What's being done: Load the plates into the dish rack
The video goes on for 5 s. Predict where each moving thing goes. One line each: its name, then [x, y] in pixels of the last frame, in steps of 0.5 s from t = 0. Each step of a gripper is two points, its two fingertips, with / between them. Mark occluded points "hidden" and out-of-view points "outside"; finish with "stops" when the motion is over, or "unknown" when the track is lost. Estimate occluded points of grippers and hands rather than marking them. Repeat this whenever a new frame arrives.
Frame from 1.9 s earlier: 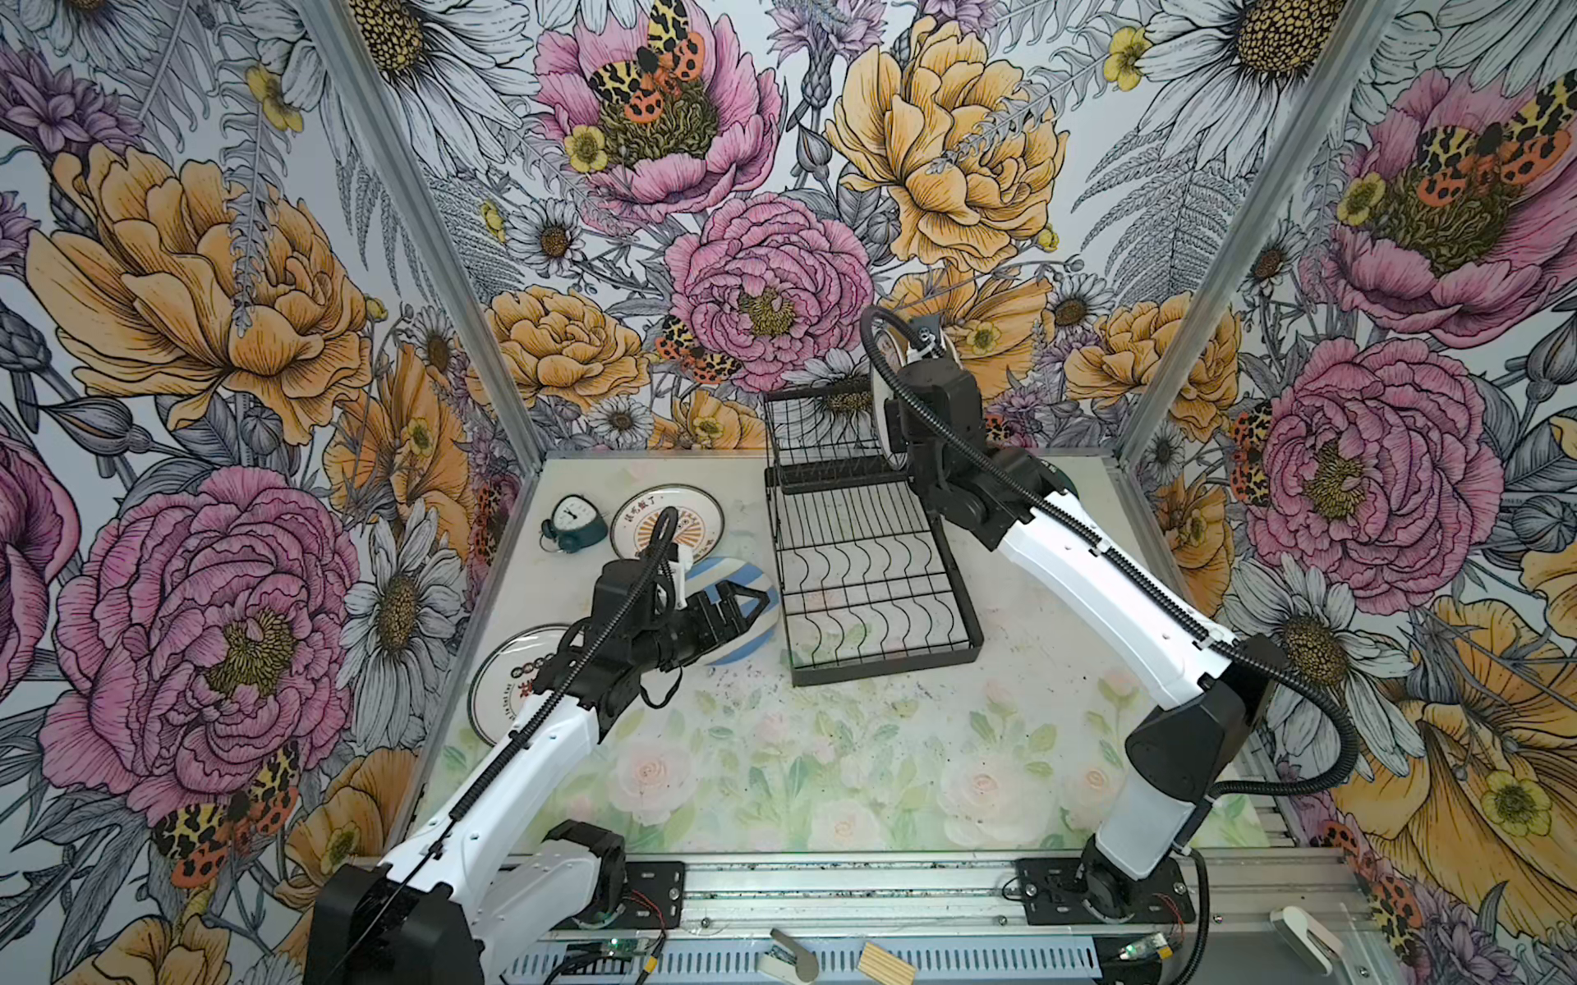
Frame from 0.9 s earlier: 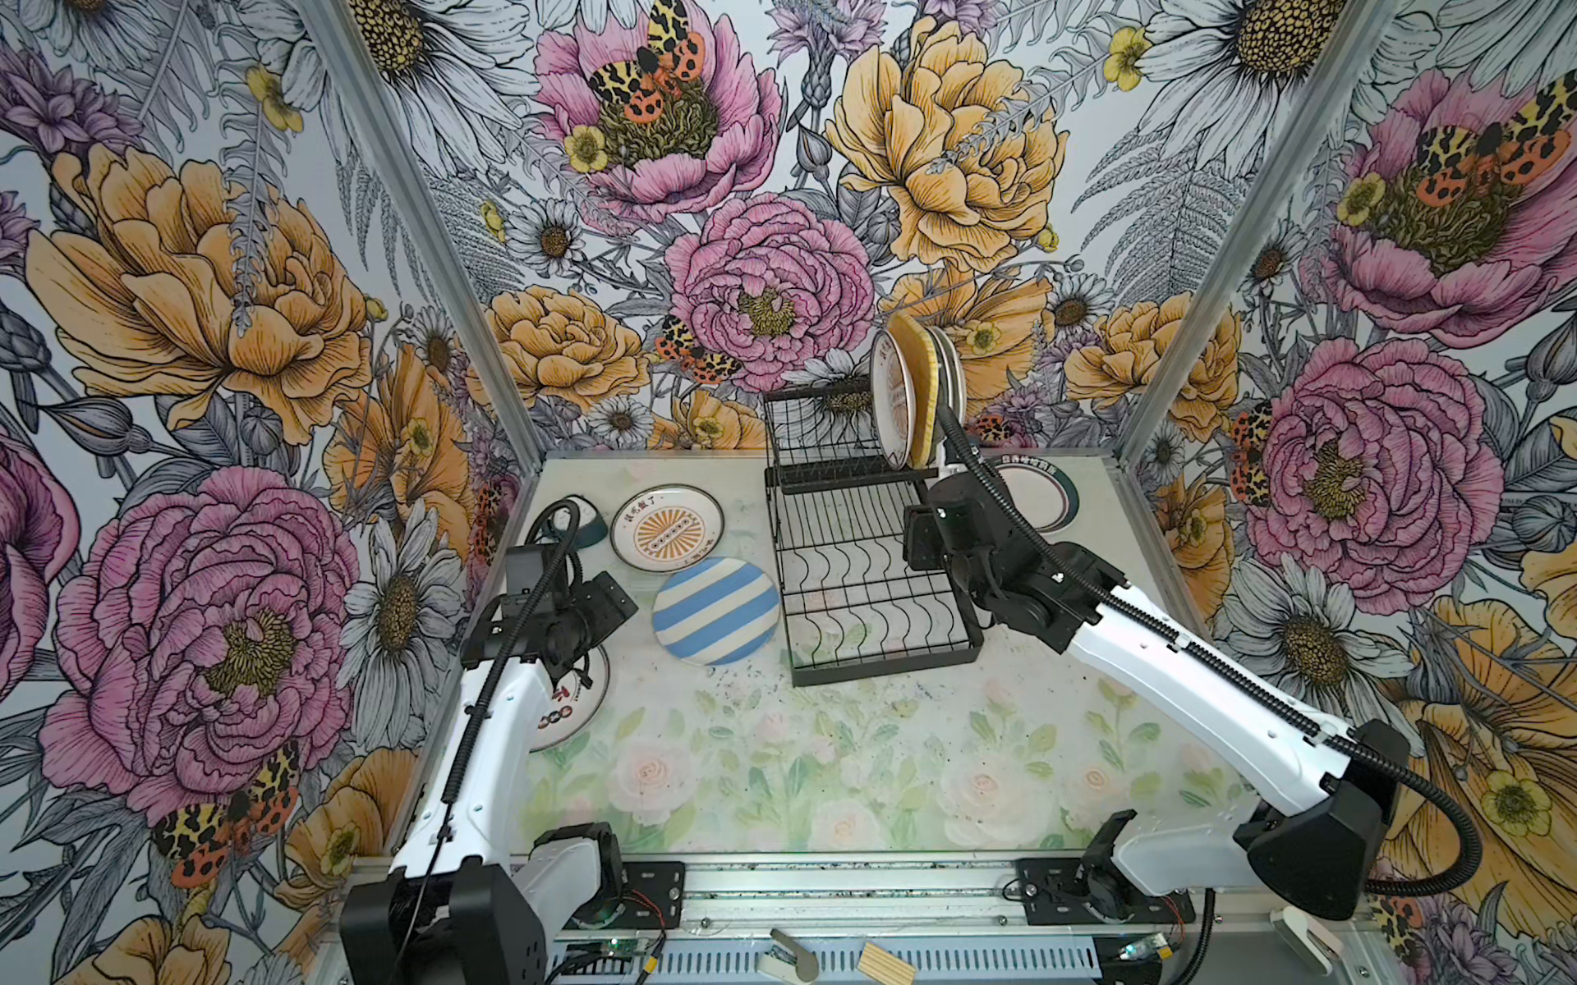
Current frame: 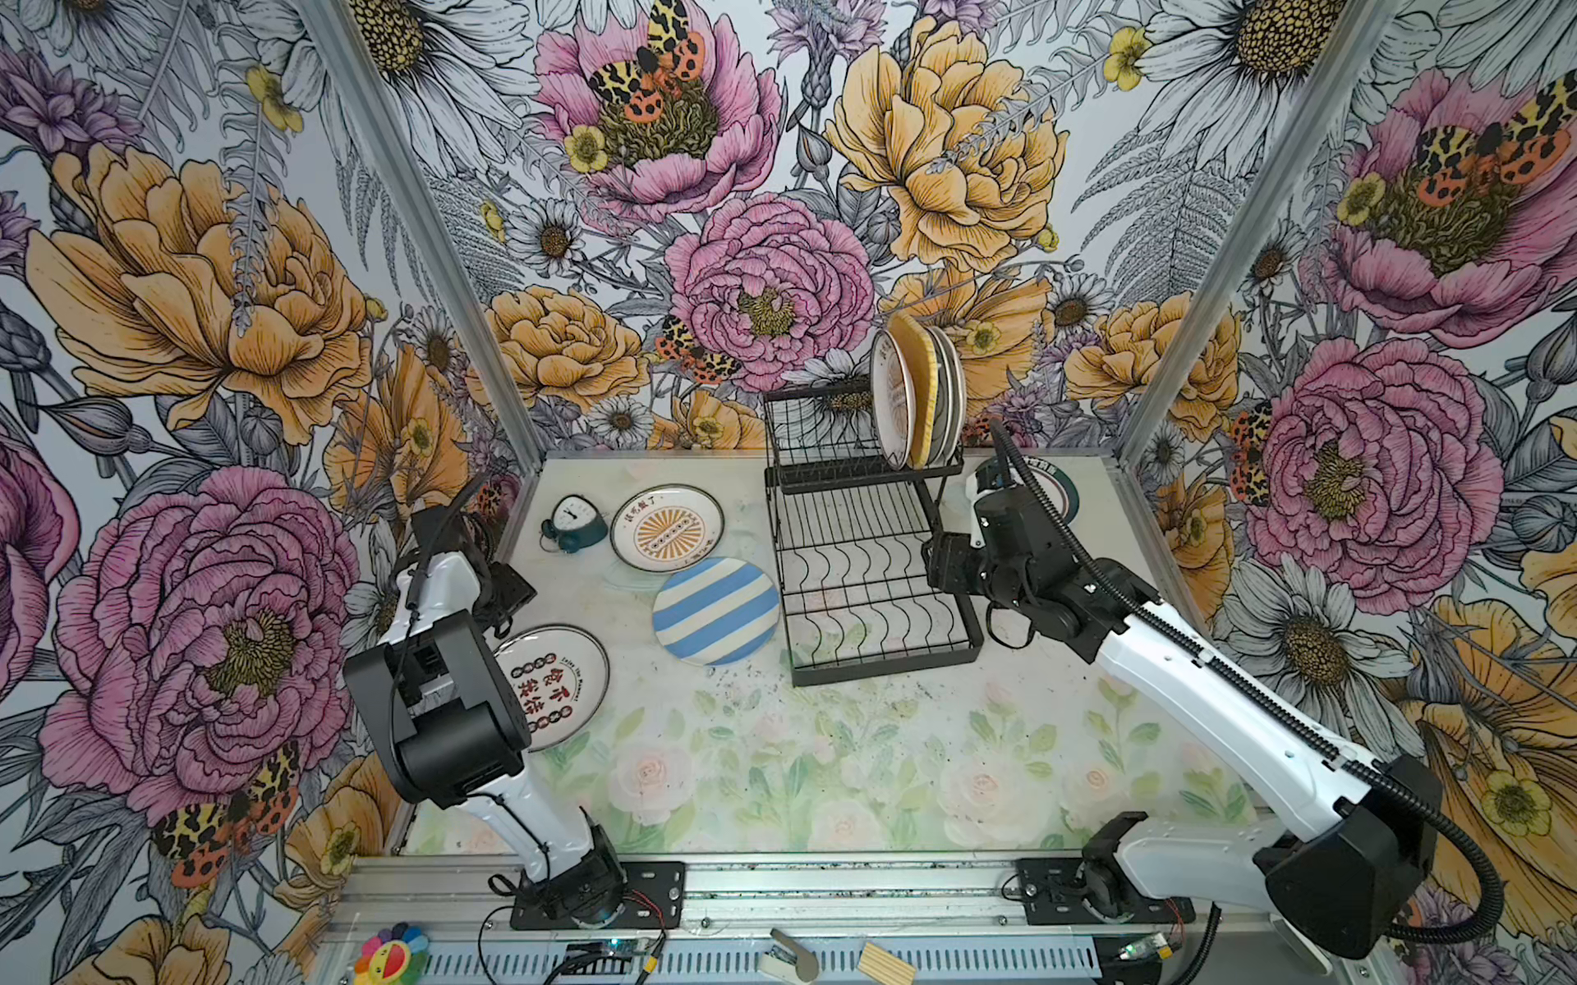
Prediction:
white plate with red characters: [540, 685] [540, 685] [540, 685] [554, 689] [594, 707] [616, 724] [616, 724] [623, 728] [656, 747] [663, 751] [690, 769]
left gripper: [535, 591]/[520, 608] [530, 593]/[515, 611] [535, 601]/[517, 621] [542, 616]/[525, 635] [584, 633]/[564, 650] [605, 637]/[585, 657] [591, 639]/[572, 659] [599, 655]/[579, 675] [638, 655]/[616, 677] [634, 665]/[614, 691] [668, 685]/[647, 710]
right gripper: [924, 552]/[929, 571] [924, 549]/[929, 569] [924, 549]/[929, 569] [929, 549]/[934, 569] [944, 561]/[946, 581] [950, 567]/[952, 587] [955, 570]/[957, 590] [962, 578]/[964, 598] [965, 587]/[968, 609] stops

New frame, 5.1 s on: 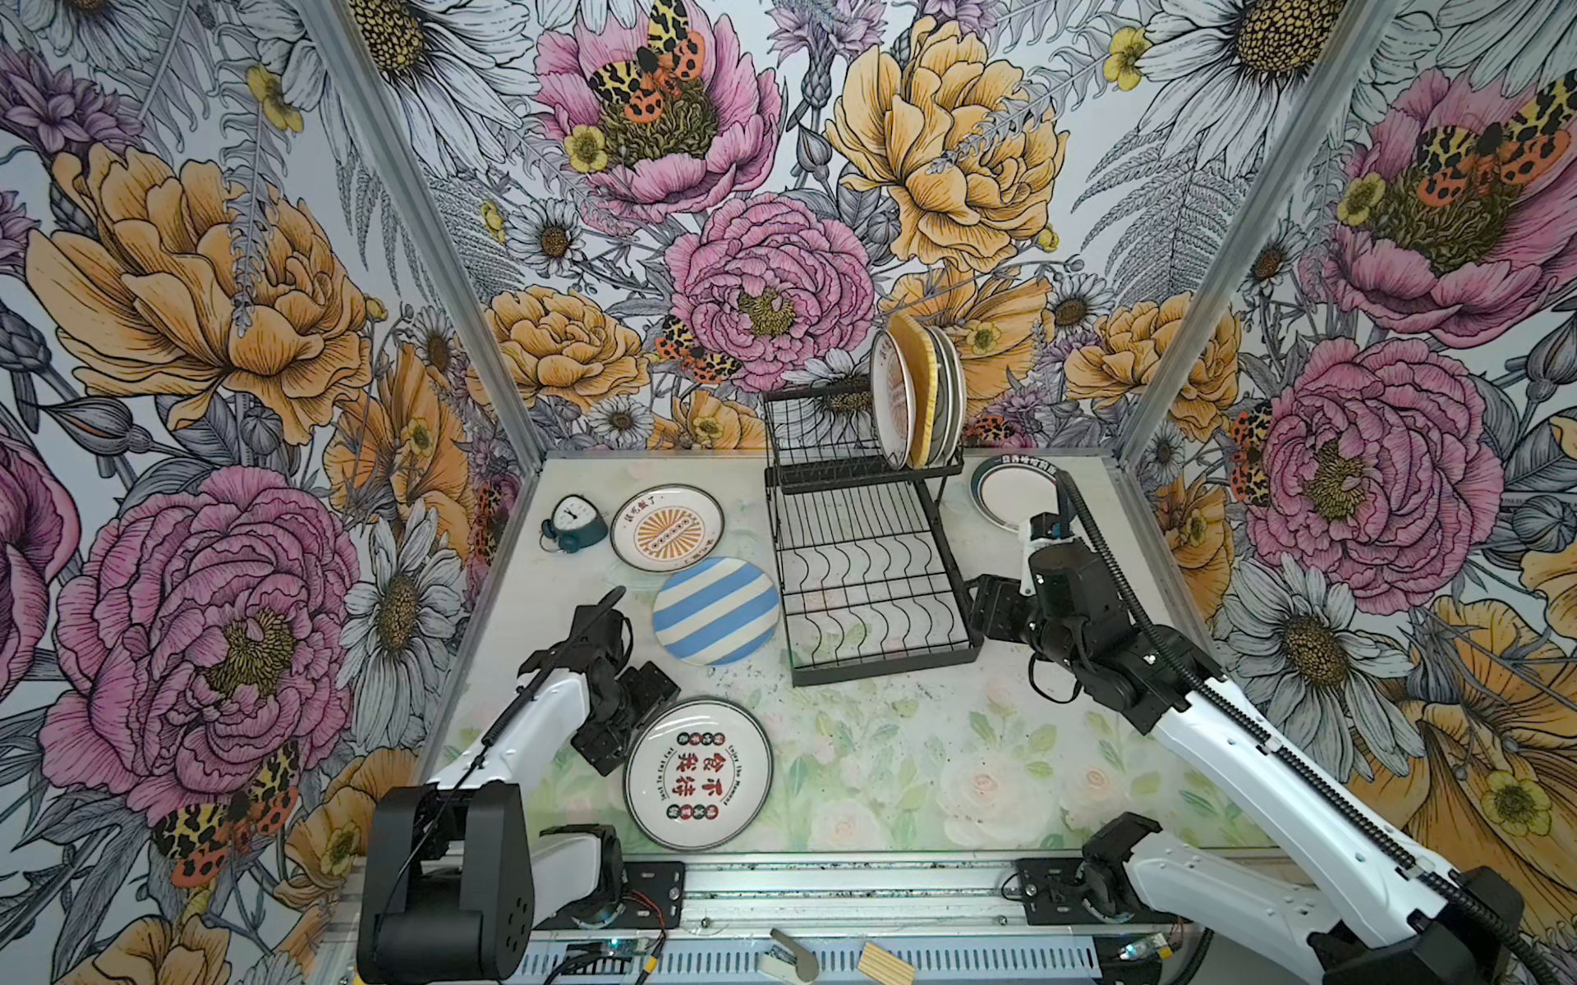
white plate with red characters: [697, 773] [720, 786] [724, 788] [732, 785] [752, 777] [791, 763] [791, 763] [791, 763] [798, 763] [811, 759] [817, 760]
left gripper: [678, 689]/[655, 714] [704, 702]/[682, 724] [692, 718]/[672, 744] [702, 731]/[682, 757] [730, 735]/[711, 758] [774, 726]/[756, 744] [744, 741]/[732, 754] [752, 736]/[742, 751] [750, 745]/[740, 758] [756, 754]/[746, 765] [761, 759]/[751, 769]
right gripper: [963, 589]/[966, 613] [961, 591]/[964, 615] [949, 595]/[954, 616] [941, 590]/[947, 611] stops

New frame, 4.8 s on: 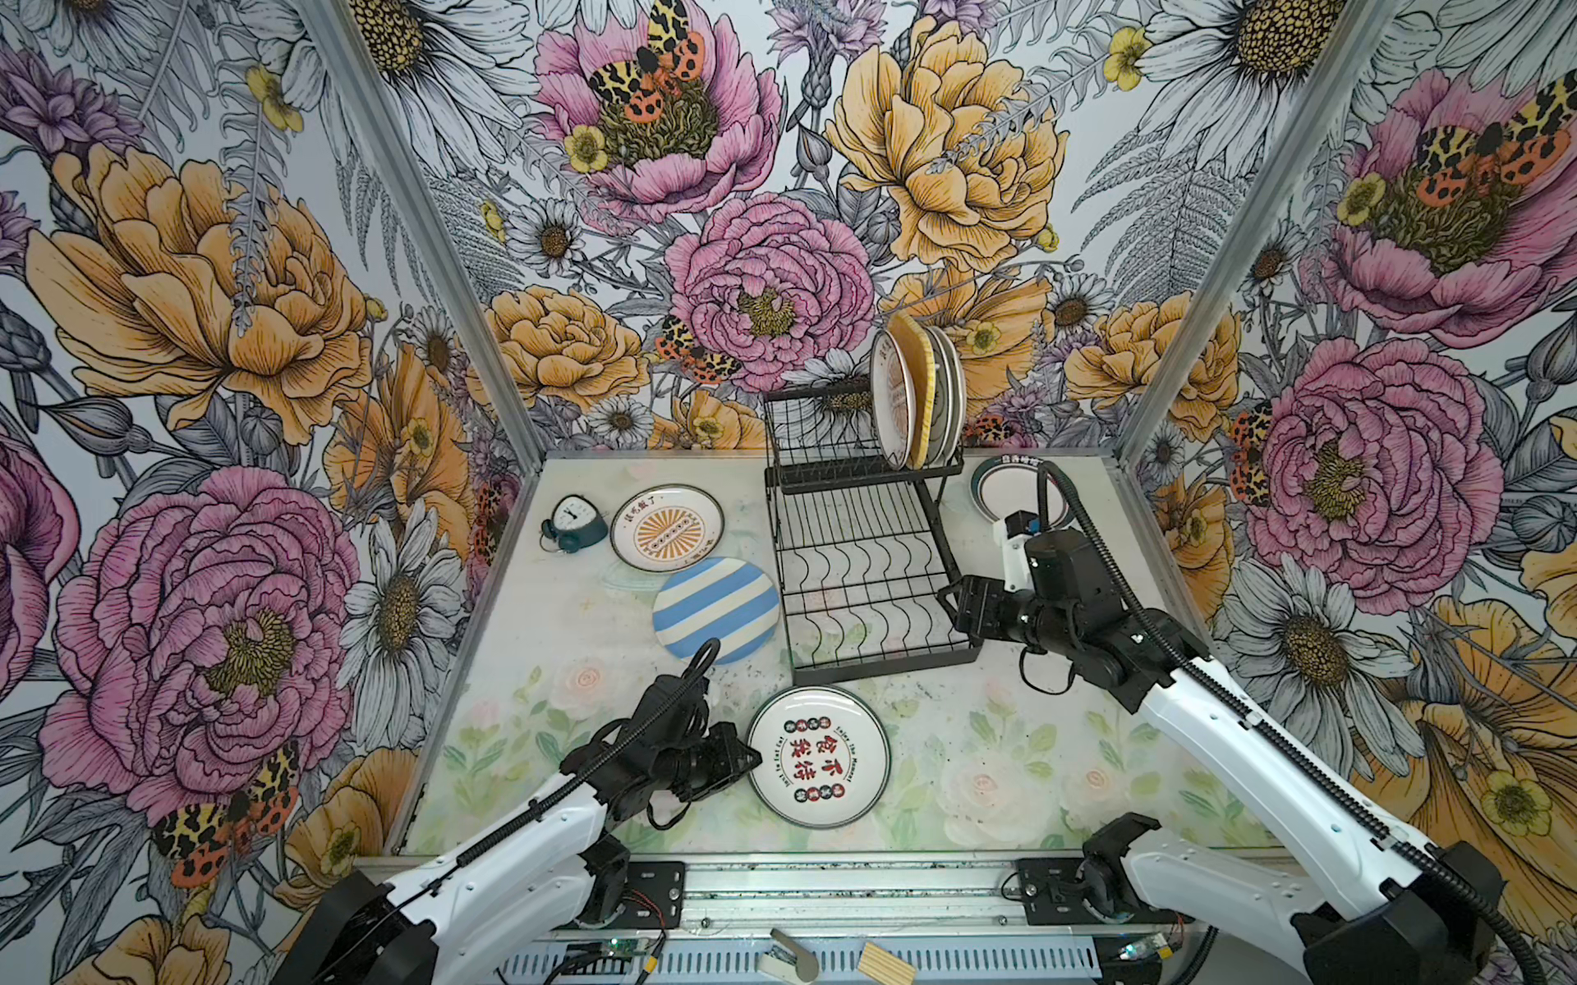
white plate with red characters: [818, 756] [816, 764] [816, 768] [832, 732] [843, 679] [851, 659] [859, 637] [871, 573] [875, 435] [872, 396] [882, 389]
left gripper: [761, 756]/[752, 766] [760, 762]/[750, 772] [757, 765]/[749, 775] [771, 728]/[765, 738] [782, 676]/[777, 686] [789, 655]/[784, 663] [778, 640]/[767, 656] [758, 634]/[743, 657] [754, 631]/[739, 653] [756, 624]/[744, 648] [761, 618]/[747, 645]
right gripper: [934, 591]/[944, 613] [934, 593]/[944, 615] [932, 595]/[942, 616] [910, 614]/[921, 630] [887, 640]/[898, 652] [882, 646]/[890, 654] [889, 627]/[896, 635] [901, 572]/[908, 581] [890, 468]/[900, 475] [867, 431]/[876, 433] [873, 418]/[882, 420]

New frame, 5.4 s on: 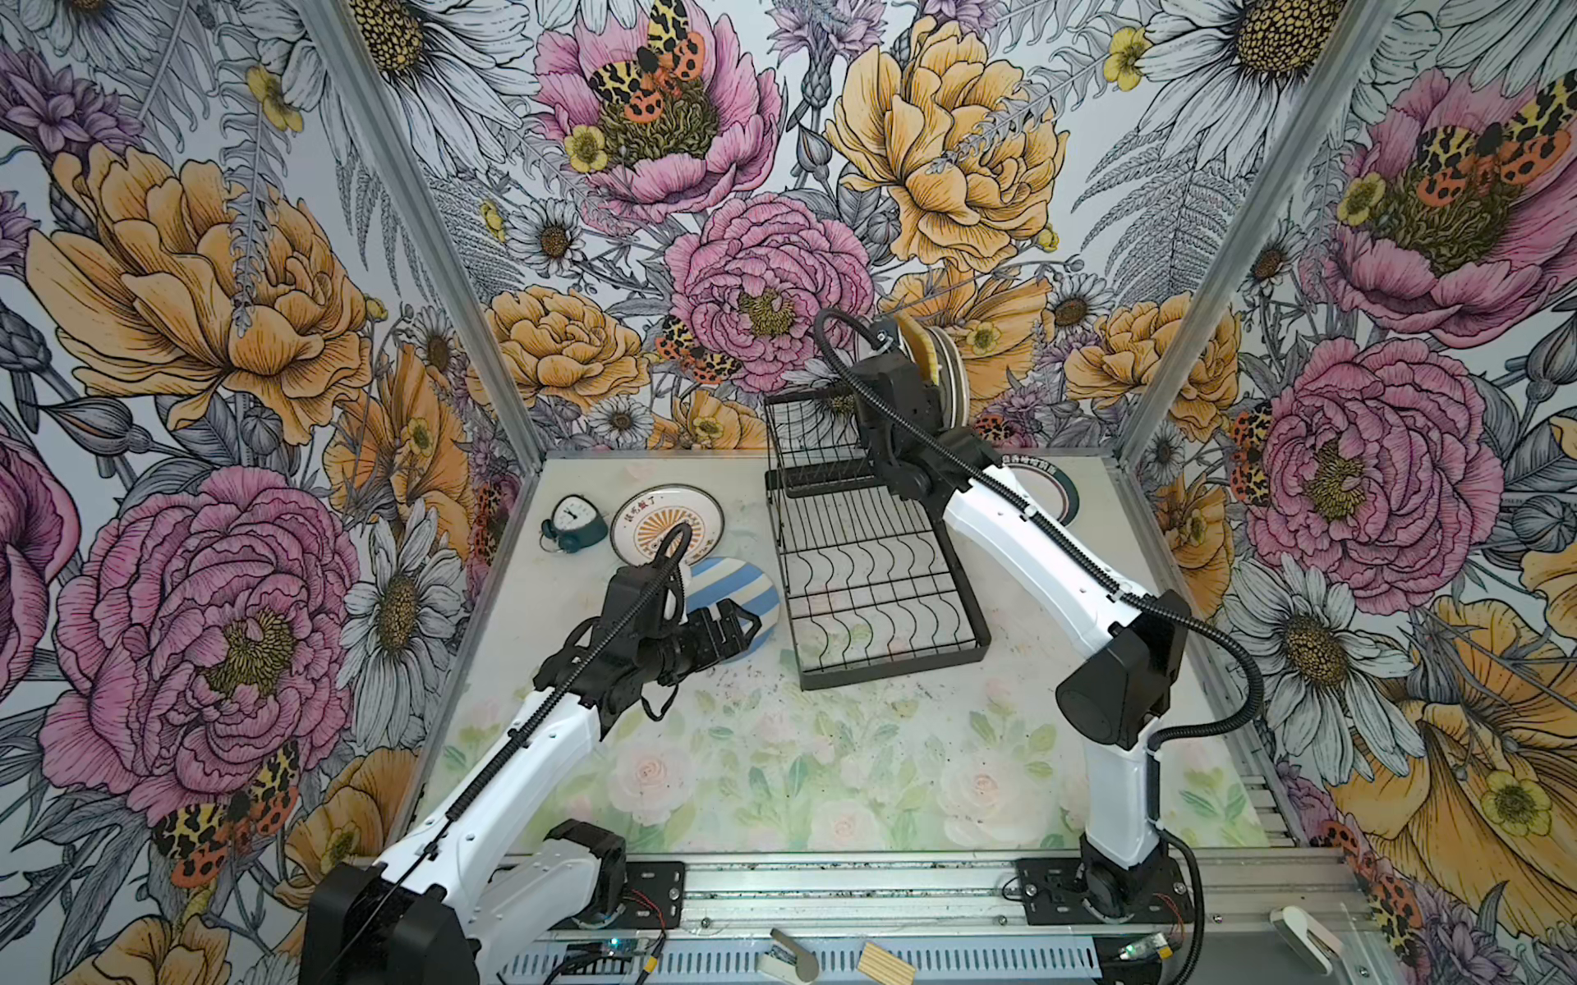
left gripper: [761, 618]/[747, 643] [761, 618]/[746, 643] [760, 620]/[745, 646] [759, 621]/[744, 648] [757, 622]/[743, 649] [756, 624]/[742, 650] [755, 627]/[740, 653] [754, 628]/[739, 655] [754, 628]/[739, 655] [753, 626]/[739, 654] [752, 586]/[745, 608]
right gripper: [875, 414]/[885, 416] [875, 417]/[884, 420] [873, 422]/[883, 425] [872, 426]/[882, 428] [872, 426]/[882, 428] [875, 423]/[885, 426] [874, 424]/[887, 425] [865, 430]/[883, 429] [858, 433]/[878, 431] [863, 435]/[883, 434] [889, 462]/[903, 470]

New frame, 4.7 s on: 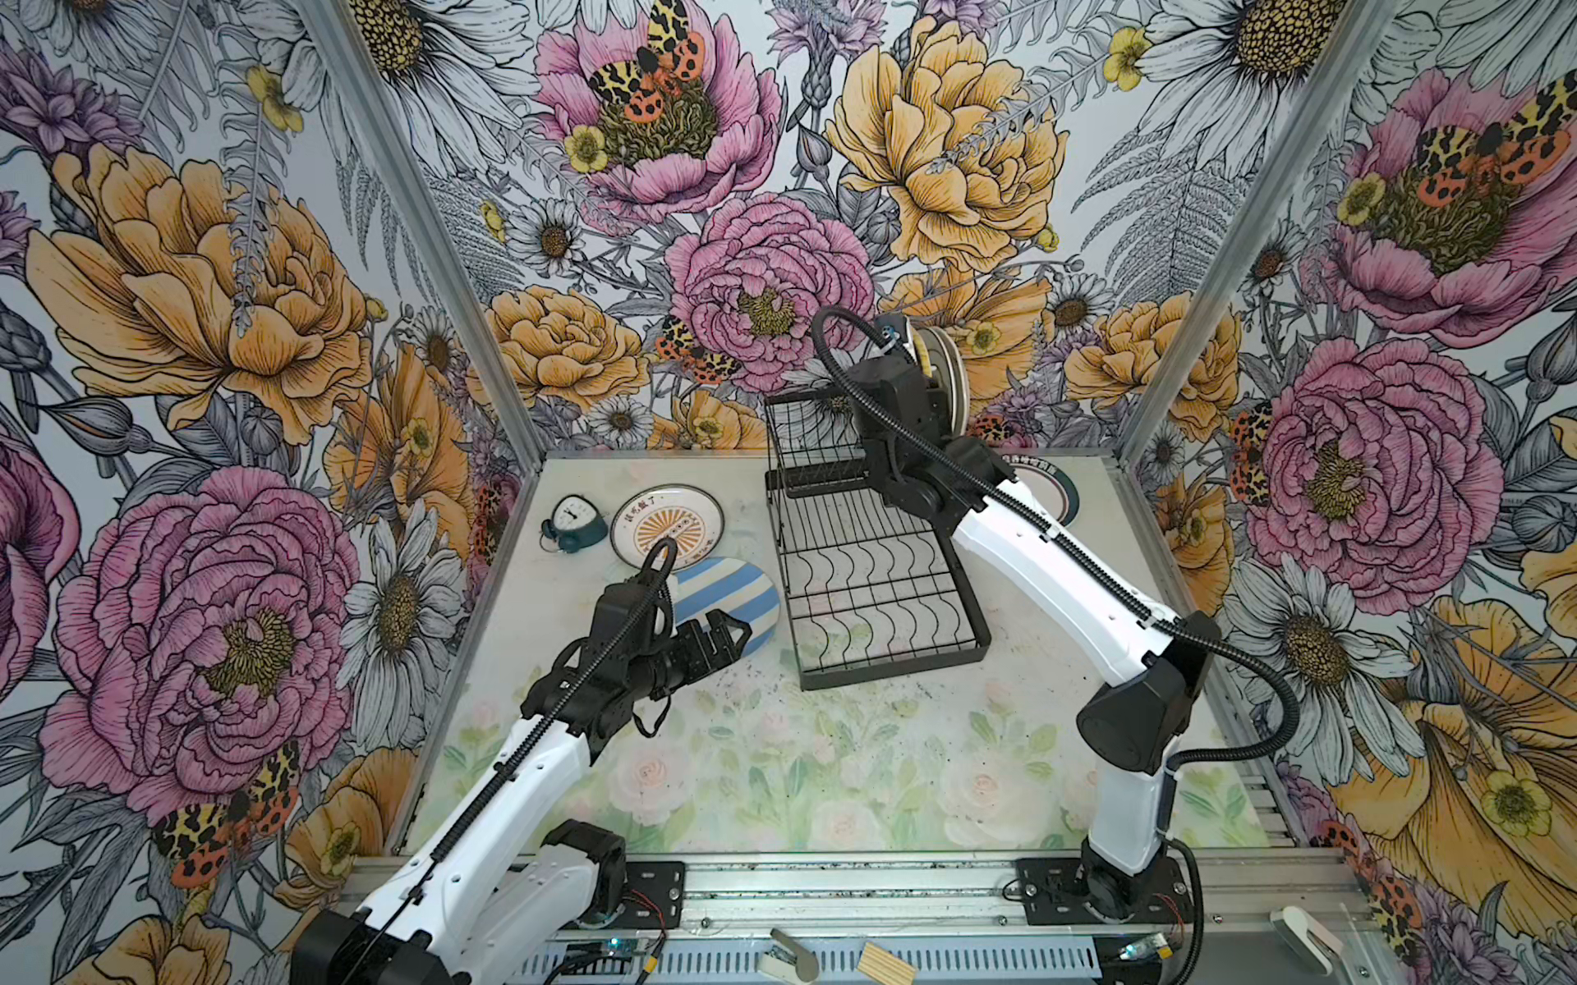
blue and white striped plate: [717, 611] [717, 611] [717, 611] [717, 611] [717, 611] [715, 616] [705, 662] [703, 699] [702, 714] stops
left gripper: [752, 625]/[739, 653] [752, 559]/[749, 579] [757, 550]/[742, 561] [759, 547]/[739, 554] [759, 547]/[739, 554] [756, 554]/[737, 561] [737, 596]/[710, 603] [728, 624]/[699, 633] [705, 631]/[678, 648] [692, 634]/[667, 649] [708, 638]/[683, 653]
right gripper: [867, 436]/[887, 436] [904, 480]/[914, 492] [950, 531]/[956, 549] [969, 551]/[974, 570] [971, 549]/[976, 569] [971, 549]/[976, 569] [976, 554]/[981, 574] [963, 570]/[967, 591] [958, 587]/[961, 609] stops

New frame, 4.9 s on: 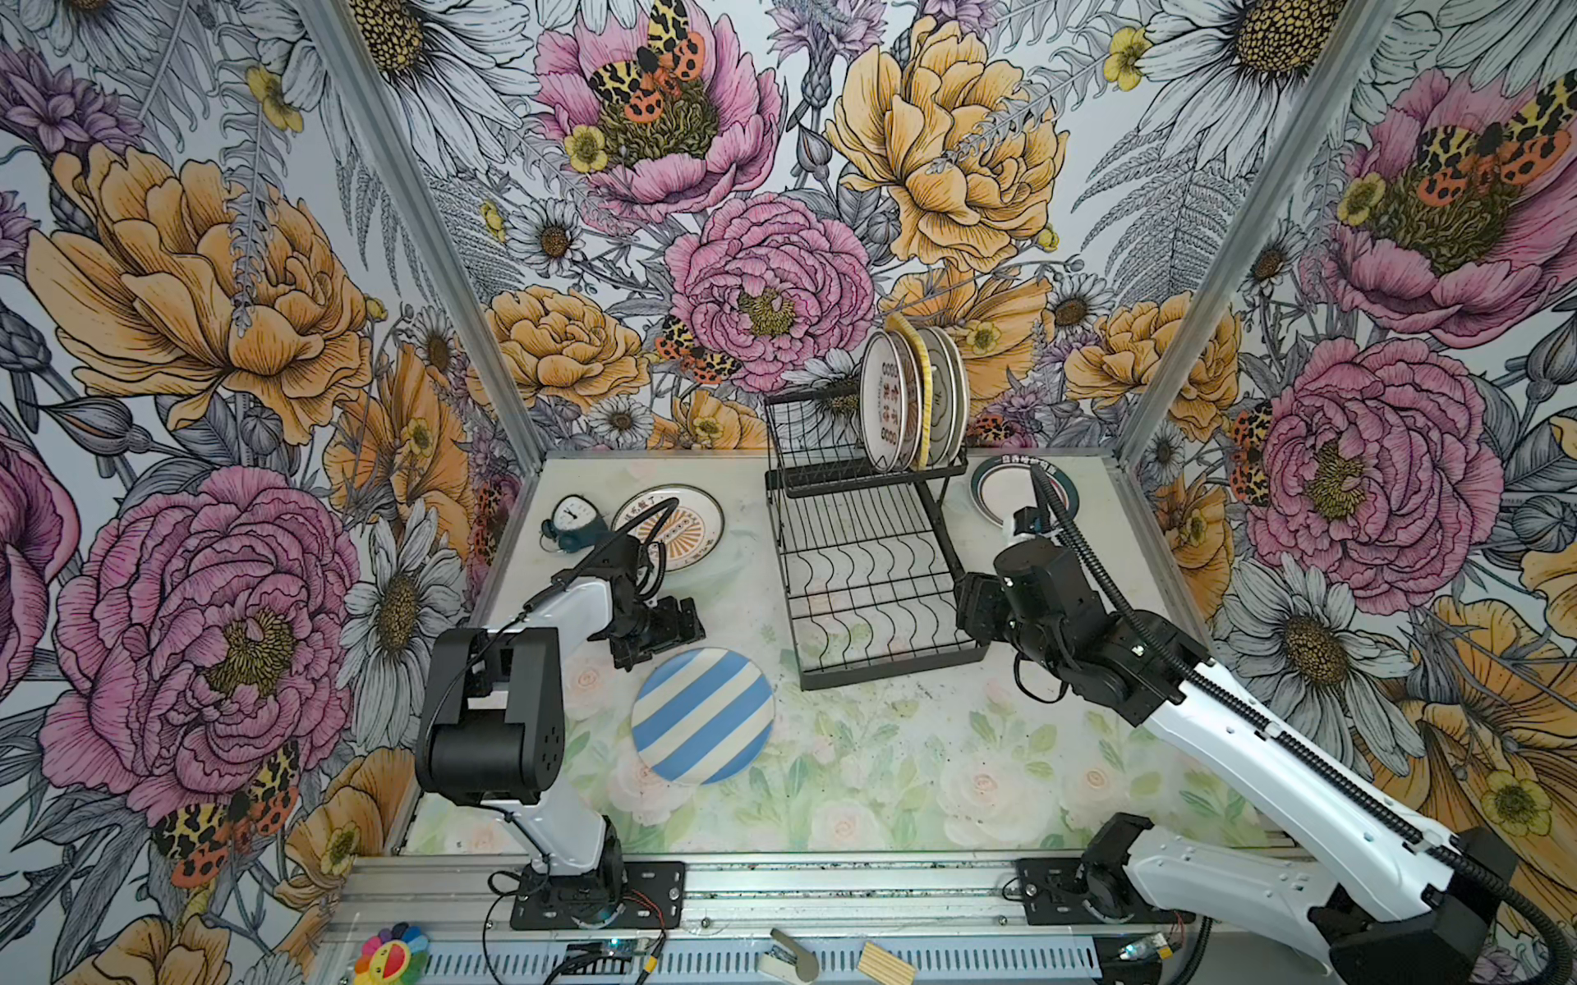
blue and white striped plate: [702, 714] [716, 730] [736, 752] [742, 762] [742, 763] [747, 764] [776, 769] [793, 773] stops
left gripper: [702, 633]/[678, 648] [724, 652]/[699, 667] [747, 670]/[723, 685] [727, 680]/[704, 699] [720, 704]/[697, 723] [735, 714]/[714, 731] [766, 724]/[748, 741] [779, 735]/[761, 750] [779, 747]/[760, 762] stops
right gripper: [956, 596]/[959, 618] [954, 596]/[957, 618] [950, 601]/[952, 624] [947, 605]/[949, 627] [933, 609]/[938, 631] [928, 617]/[935, 639] [921, 635]/[926, 657] [893, 689]/[900, 707] [863, 740]/[872, 754] [846, 756]/[855, 768] [839, 757]/[849, 768]

